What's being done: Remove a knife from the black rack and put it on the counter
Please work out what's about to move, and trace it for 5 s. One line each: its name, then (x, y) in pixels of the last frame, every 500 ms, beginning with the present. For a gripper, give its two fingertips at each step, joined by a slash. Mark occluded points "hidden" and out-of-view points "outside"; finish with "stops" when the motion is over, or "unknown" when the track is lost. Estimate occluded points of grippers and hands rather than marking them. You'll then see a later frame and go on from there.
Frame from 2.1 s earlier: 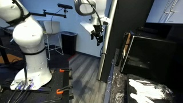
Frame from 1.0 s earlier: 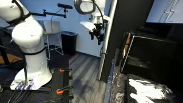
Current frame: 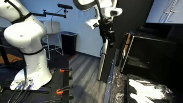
gripper: (111, 47)/(105, 42) (118, 56)/(112, 47) (119, 57)/(112, 48) (123, 57)/(117, 47) (140, 64)/(135, 52) (146, 75)/(142, 60) (145, 78)/(142, 63) (138, 93)/(138, 76) outside/(143, 90) outside/(149, 95) outside/(148, 97)

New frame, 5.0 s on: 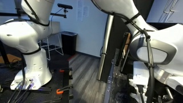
white plastic knife: (146, 98) hidden hidden hidden hidden hidden (156, 100) (151, 100) (137, 102) hidden hidden
gripper: outside/(148, 97) outside/(145, 100) outside/(147, 101) outside/(145, 102) outside outside (154, 98)/(154, 97) (146, 98)/(146, 98) outside outside outside

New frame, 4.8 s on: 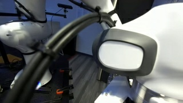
gripper: outside outside outside outside outside outside outside outside outside outside outside/(128, 100)

